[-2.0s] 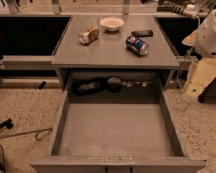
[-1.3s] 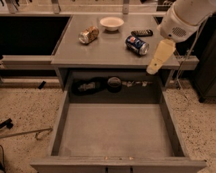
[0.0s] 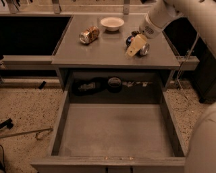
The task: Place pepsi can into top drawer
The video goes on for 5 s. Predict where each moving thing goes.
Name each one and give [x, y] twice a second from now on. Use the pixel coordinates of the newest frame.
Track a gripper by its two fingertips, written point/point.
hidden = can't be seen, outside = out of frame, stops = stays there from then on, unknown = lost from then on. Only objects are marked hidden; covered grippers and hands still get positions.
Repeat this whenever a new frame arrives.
blue pepsi can: [137, 46] [137, 46] [137, 46] [137, 46] [137, 45] [149, 46] [160, 55] [167, 63] [167, 63] [169, 61] [164, 72]
robot gripper with yellow fingers: [128, 56]/[134, 33] [125, 51]/[133, 34] [124, 49]/[133, 34] [124, 50]/[134, 35] [127, 50]/[135, 38] [139, 49]/[146, 39] [151, 58]/[158, 47] [159, 67]/[165, 55] [159, 67]/[165, 55] [159, 65]/[166, 53] [154, 77]/[162, 62]

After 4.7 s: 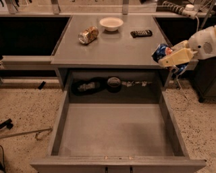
blue pepsi can: [170, 59] [161, 79] [148, 102] [138, 119] [130, 118] [121, 116] [115, 111] [113, 105] [112, 104] [113, 107] [114, 109]
robot gripper with yellow fingers: [160, 64]/[167, 51] [151, 84]/[159, 68] [139, 108]/[146, 91] [130, 125]/[136, 108] [123, 124]/[129, 108] [114, 121]/[120, 106] [109, 117]/[115, 102] [106, 113]/[111, 97] [106, 112]/[110, 96] [107, 114]/[111, 98] [108, 116]/[112, 101]

